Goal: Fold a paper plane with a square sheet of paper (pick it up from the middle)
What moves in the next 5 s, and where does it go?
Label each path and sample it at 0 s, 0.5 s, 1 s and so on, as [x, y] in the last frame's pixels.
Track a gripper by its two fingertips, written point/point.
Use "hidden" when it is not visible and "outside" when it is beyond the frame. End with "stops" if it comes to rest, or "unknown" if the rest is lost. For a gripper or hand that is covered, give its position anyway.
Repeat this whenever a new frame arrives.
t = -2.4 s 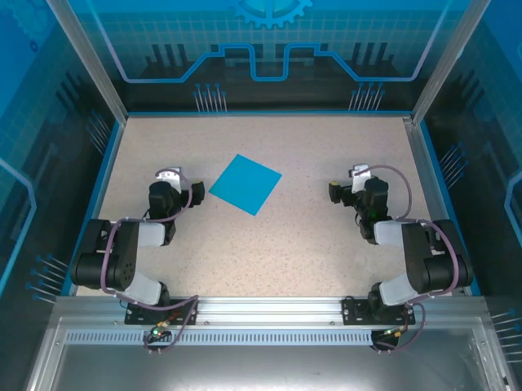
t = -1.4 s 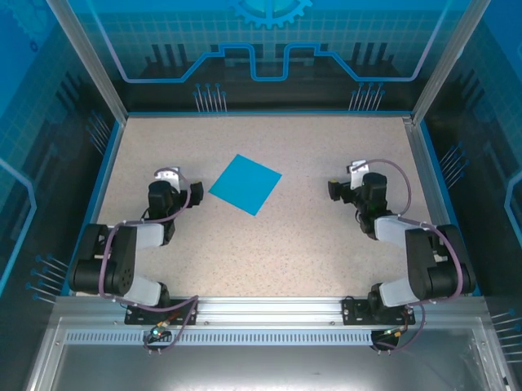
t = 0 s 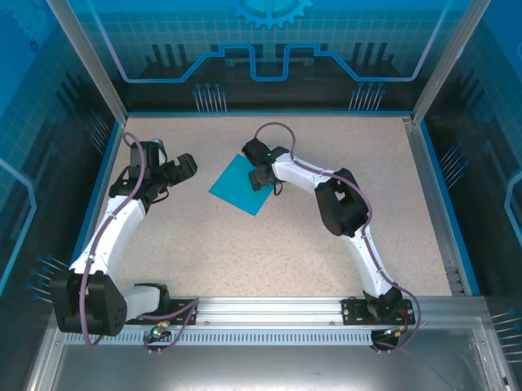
blue square paper sheet: [245, 184] [277, 202] [292, 215] [294, 217] [294, 217] [293, 217] [293, 216] [281, 213] [268, 209] [273, 216] [276, 218]
robot's left gripper: [164, 176]/[190, 164] [168, 177]/[193, 165] [176, 175]/[201, 163] [177, 176]/[201, 163] [178, 176]/[202, 163] [178, 177]/[202, 164] [179, 178]/[203, 166] [194, 192]/[217, 181] [223, 205]/[240, 196] [253, 211]/[262, 207] [265, 214]/[267, 213]
robot's right gripper: [262, 183]/[286, 175] [287, 203]/[312, 195] [302, 222]/[330, 216] [280, 220]/[305, 212] [280, 220]/[304, 211] [281, 220]/[303, 212] [282, 219]/[301, 213] [276, 219]/[281, 218] [268, 206]/[272, 207] [275, 214]/[282, 216] [277, 215]/[288, 217]

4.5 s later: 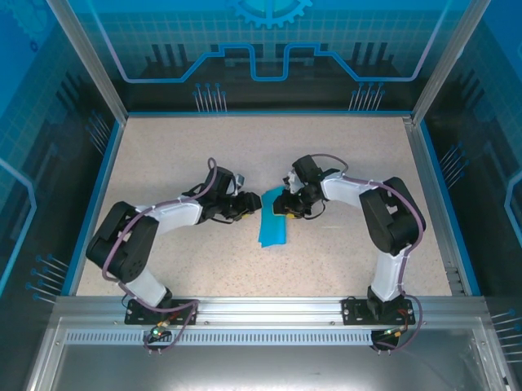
robot's left gripper: [253, 211]/[261, 207] [265, 214]/[267, 213] [268, 213]/[270, 212] [265, 208]/[271, 205] [267, 208]/[272, 205] [268, 208]/[272, 206] [268, 209]/[270, 208] stops
robot's right gripper: [275, 214]/[282, 216] [277, 215]/[288, 217] [281, 212]/[295, 214] stops

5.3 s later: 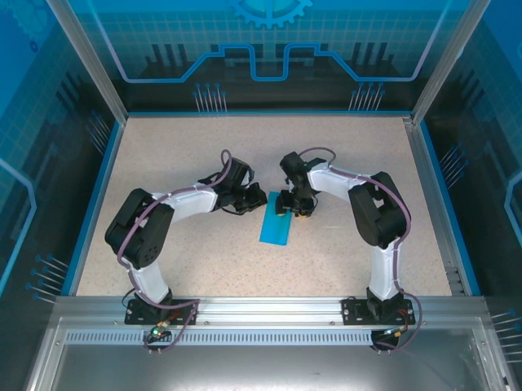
robot's left gripper: [264, 203]/[266, 202] [269, 212]/[270, 211] [270, 215]/[271, 215] stops
robot's right gripper: [281, 216]/[296, 217] [281, 216]/[297, 217] [281, 216]/[297, 217] [278, 213]/[295, 215] [274, 208]/[279, 209] [286, 219]/[288, 219] [289, 219]/[291, 219] [283, 212]/[285, 213] [294, 205]/[295, 206] [282, 204]/[284, 205] [300, 191]/[302, 192]

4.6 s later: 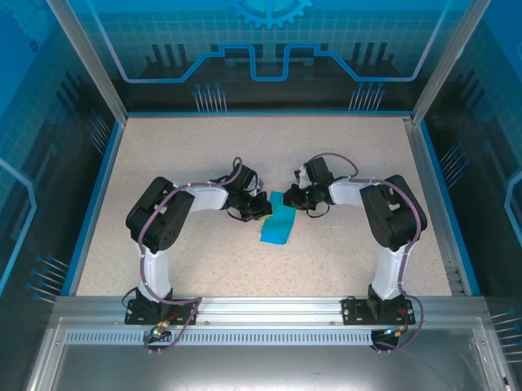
robot's left gripper: [271, 216]/[271, 216] [271, 216]/[271, 216] [271, 216]/[271, 216] [271, 216]/[271, 216] [271, 216]/[271, 216] [271, 216]/[271, 216] [268, 216]/[272, 214] [270, 219]/[274, 217] [290, 225]/[294, 223] [297, 228]/[297, 227] [297, 224]/[298, 224]
robot's right gripper: [284, 203]/[286, 204] [301, 190]/[303, 191] [282, 223]/[283, 223] [282, 231]/[284, 232] [284, 240]/[286, 240] [286, 243]/[287, 244] [282, 197]/[283, 197] [283, 202]/[284, 202] [297, 189]/[300, 191] [300, 209]/[300, 209] [298, 215]/[298, 215]

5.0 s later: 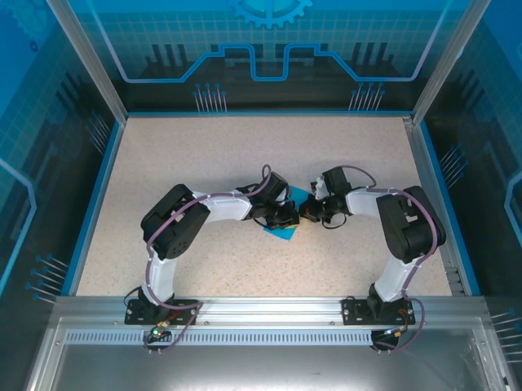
robot's left gripper: [297, 224]/[298, 224] [297, 225]/[297, 225] [296, 226]/[296, 226] [297, 225]/[297, 225] [294, 225]/[294, 225] [294, 225]/[294, 225] [293, 225]/[293, 225] [293, 226]/[293, 226] [297, 222]/[298, 222] [294, 226]/[294, 226] [287, 236]/[288, 236]
robot's right gripper: [298, 215]/[298, 215] [298, 214]/[299, 214] [299, 215]/[299, 215] [299, 214]/[299, 214] [300, 209]/[300, 209] [308, 195]/[308, 195] [310, 181]/[310, 181] [297, 209]/[297, 209] stops

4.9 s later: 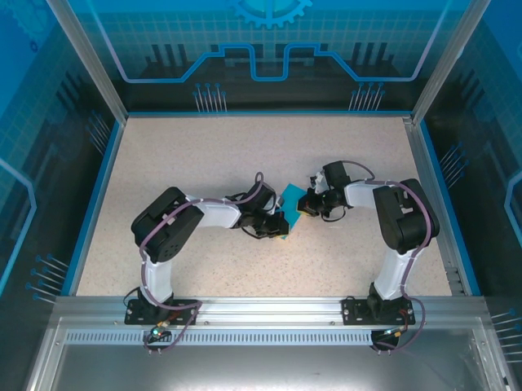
blue square paper sheet: [287, 211] [287, 211] [287, 211] [286, 212] [278, 215] stops
robot's left gripper: [287, 235]/[288, 235] [285, 240]/[285, 240] [261, 214]/[272, 210] [242, 214]/[259, 205] [239, 223]/[258, 211] [246, 229]/[264, 216] [256, 236]/[275, 223] [262, 235]/[281, 224] [260, 237]/[280, 227] [264, 235]/[285, 225] [258, 234]/[281, 227]
robot's right gripper: [297, 210]/[297, 210] [297, 210]/[297, 210] [289, 194]/[295, 196] [289, 200]/[301, 202] [269, 203]/[279, 203] [272, 196]/[281, 197] stops

